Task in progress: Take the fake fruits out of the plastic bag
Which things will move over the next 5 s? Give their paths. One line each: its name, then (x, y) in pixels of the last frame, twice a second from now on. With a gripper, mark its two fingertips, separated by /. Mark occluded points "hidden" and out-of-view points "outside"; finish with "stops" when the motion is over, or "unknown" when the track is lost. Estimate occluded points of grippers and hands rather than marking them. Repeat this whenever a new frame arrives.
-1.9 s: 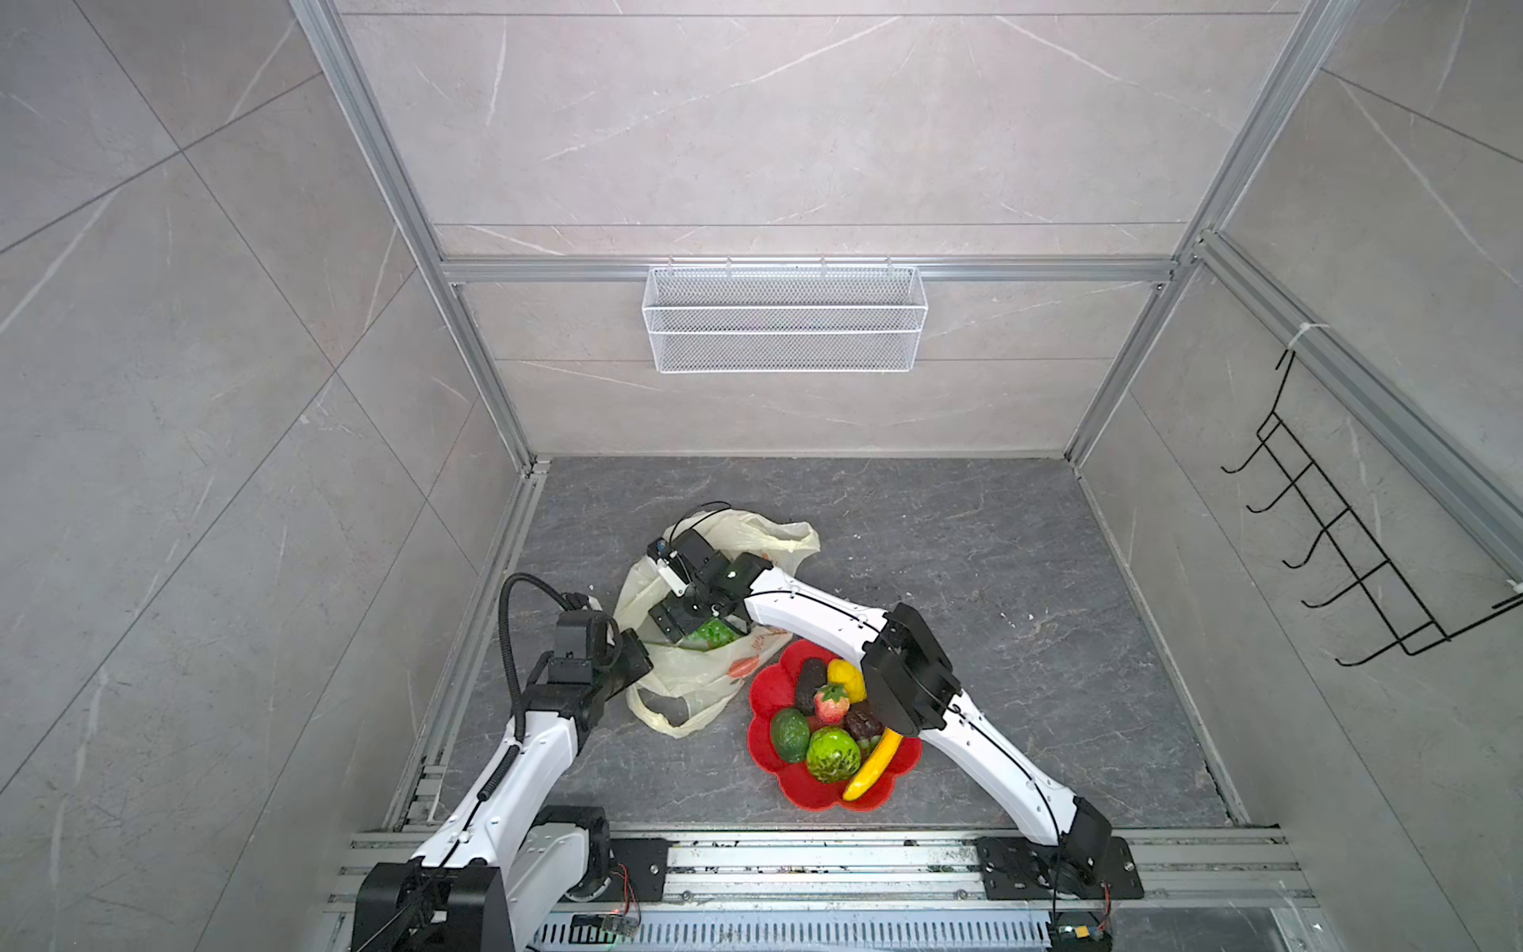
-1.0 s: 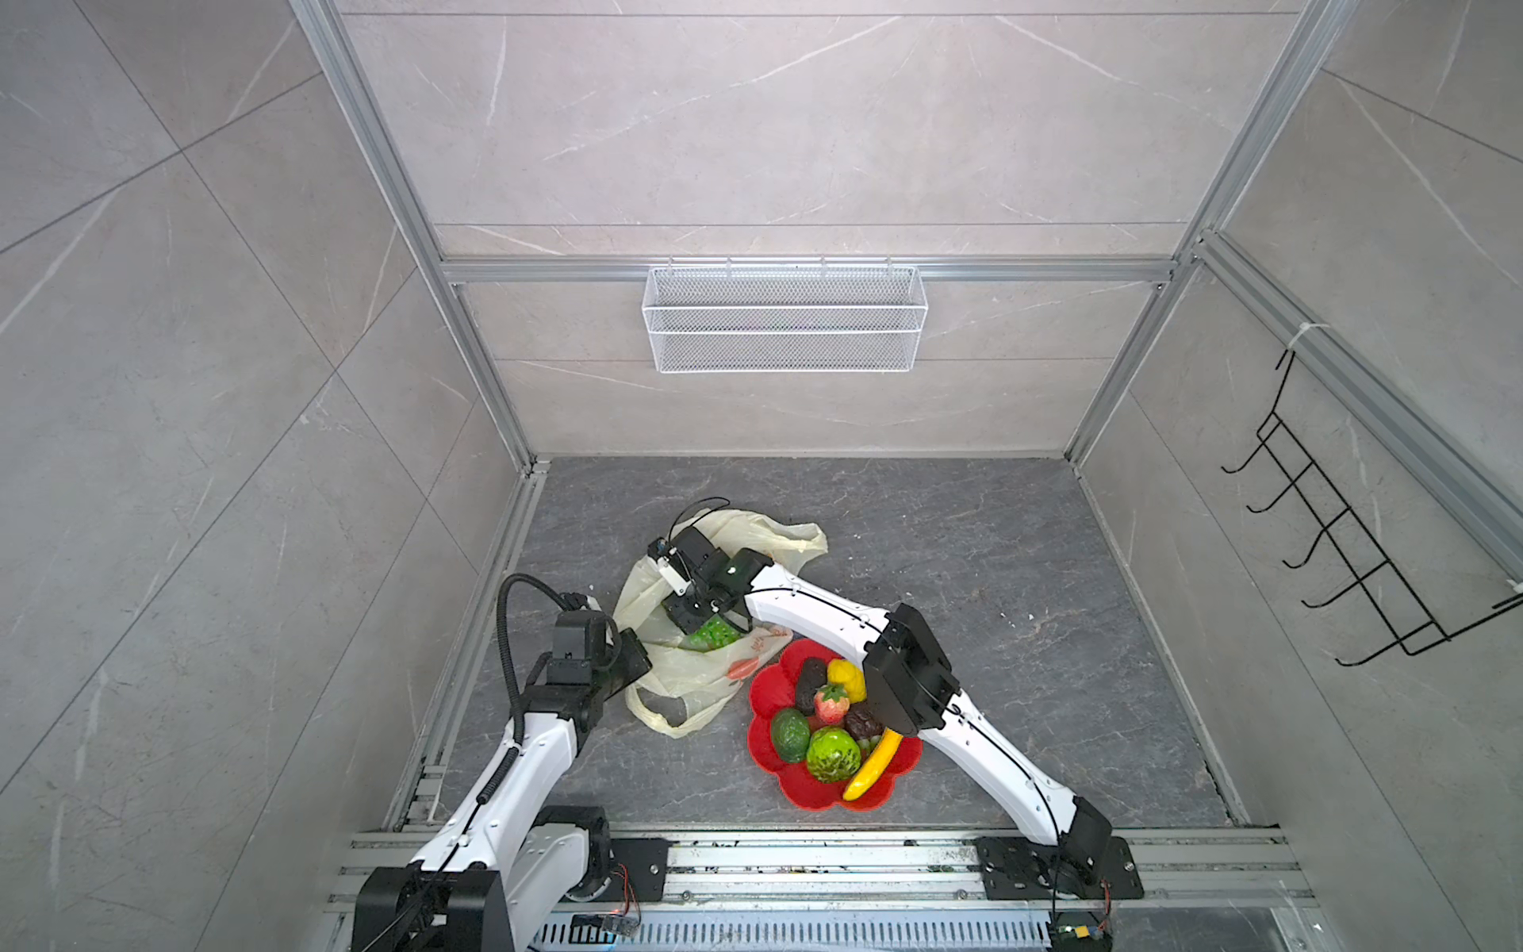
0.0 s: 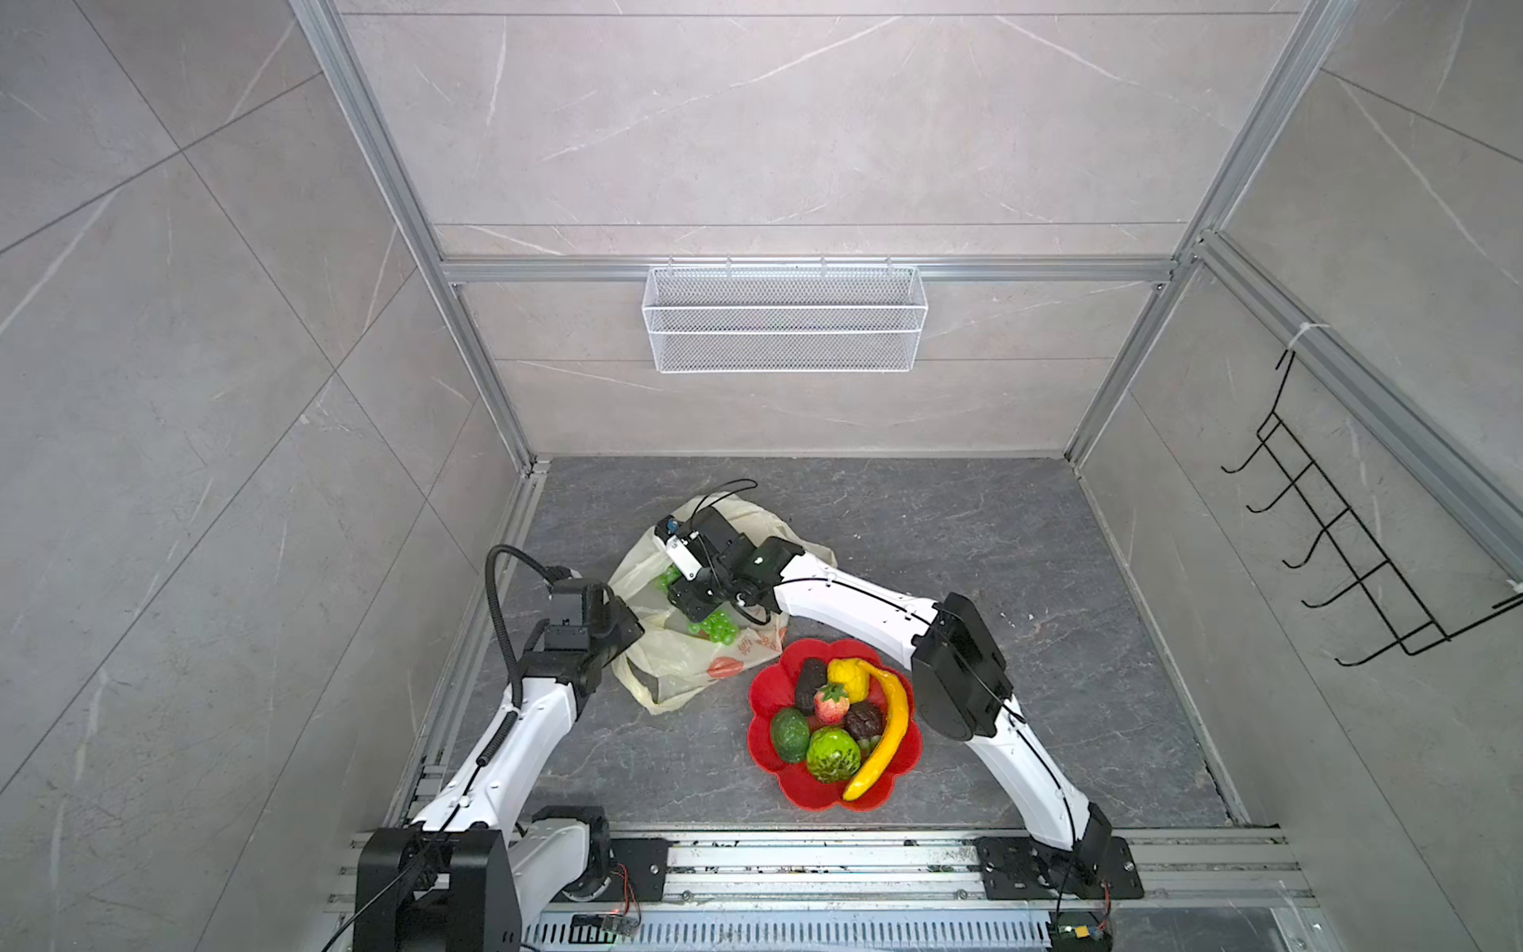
cream plastic bag: (709, 600) (696, 582) (668, 566) (657, 560) (657, 561) (657, 562) (657, 562) (657, 562) (657, 562) (672, 557) (747, 535)
green grape bunch: (697, 609) (691, 605) (728, 608) (757, 646) (777, 707) stops
left gripper: (631, 616)/(638, 628) (619, 594)/(624, 604) (604, 596)/(608, 605) (597, 598)/(602, 608) (597, 599)/(602, 609) (597, 600)/(602, 609) (597, 600)/(602, 609) (597, 600)/(602, 609) (597, 600)/(602, 609) (611, 589)/(615, 598) (677, 533)/(681, 544)
right gripper: (671, 597)/(693, 619) (669, 597)/(688, 619) (709, 601)/(726, 624) (737, 629)/(751, 651) (755, 674)/(766, 692) (754, 688)/(766, 705) (752, 690)/(764, 707) (751, 690)/(763, 708) (743, 690)/(758, 712) (751, 690)/(766, 713) (827, 687)/(835, 717)

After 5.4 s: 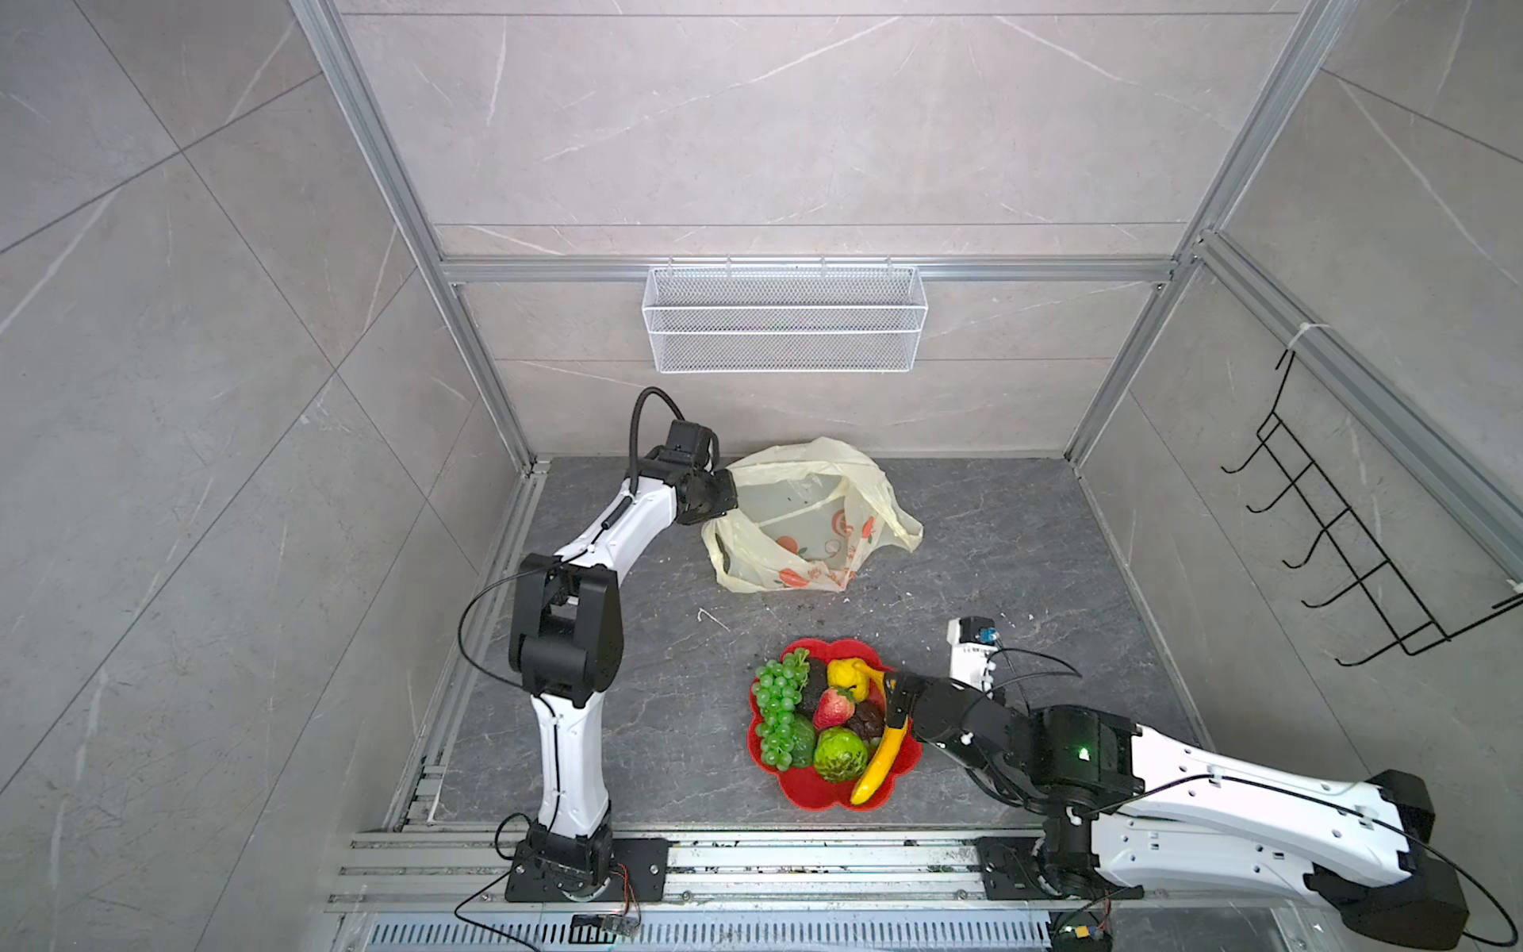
green grape bunch: (781, 709) (781, 709) (781, 709) (771, 698) (759, 684) (742, 665) (721, 644) stops
red flower-shaped bowl: (833, 724) (832, 724) (831, 724) (820, 717) (807, 705) (791, 684) (771, 660) stops
yellow banana: (890, 738) (889, 736) (888, 733) (875, 726) (860, 714) (841, 691) (819, 664) stops
bumpy green custard apple: (840, 754) (839, 753) (838, 752) (824, 745) (810, 734) (796, 712) (776, 686) stops
green avocado: (797, 740) (797, 740) (797, 740) (785, 731) (772, 718) (758, 700) (739, 677) stops
red strawberry-like fruit: (833, 709) (832, 708) (831, 707) (821, 700) (809, 688) (792, 668) (769, 644) stops
yellow pear: (847, 681) (846, 680) (845, 679) (839, 674) (830, 664) (811, 644) (788, 621) stops
black avocado: (811, 683) (810, 683) (809, 683) (802, 675) (791, 663) (773, 646) (751, 626) stops
dark purple fruit: (866, 721) (865, 720) (864, 719) (853, 713) (840, 703) (823, 681) (801, 655) stops
left gripper: (731, 488)/(733, 500) (719, 504)/(723, 525) (707, 520)/(713, 550) (685, 548)/(695, 579) (669, 573)/(681, 604) (664, 589)/(675, 619) (659, 602)/(668, 629) (654, 602)/(664, 631) (638, 595)/(649, 625) (603, 606)/(636, 627) (570, 615)/(637, 618)
right gripper: (888, 685)/(890, 721) (880, 708)/(884, 740) (873, 731)/(877, 758) (845, 733)/(853, 758) (819, 721)/(830, 746) (800, 694)/(812, 720) (782, 665)/(795, 690) (792, 659)/(807, 688) (852, 650)/(859, 677) (916, 602)/(922, 638) (948, 600)/(1008, 614)

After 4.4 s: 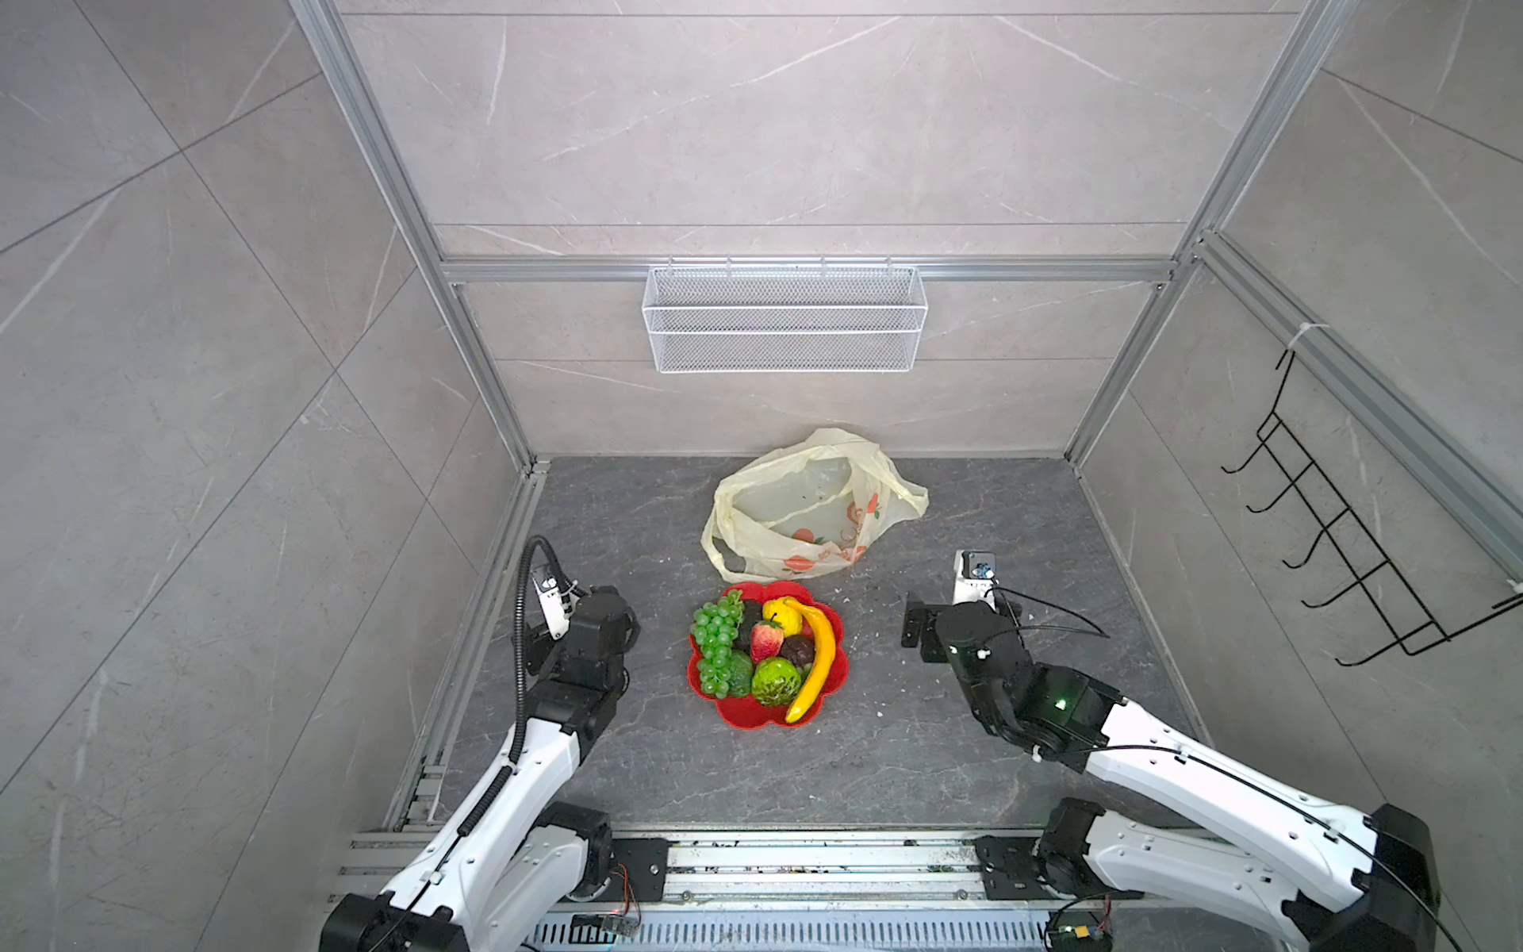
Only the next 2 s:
left gripper: (609, 605)/(635, 628) (576, 613)/(637, 619) (553, 615)/(635, 609) stops
right gripper: (909, 602)/(904, 643) (942, 601)/(991, 619) (964, 600)/(1044, 605) stops

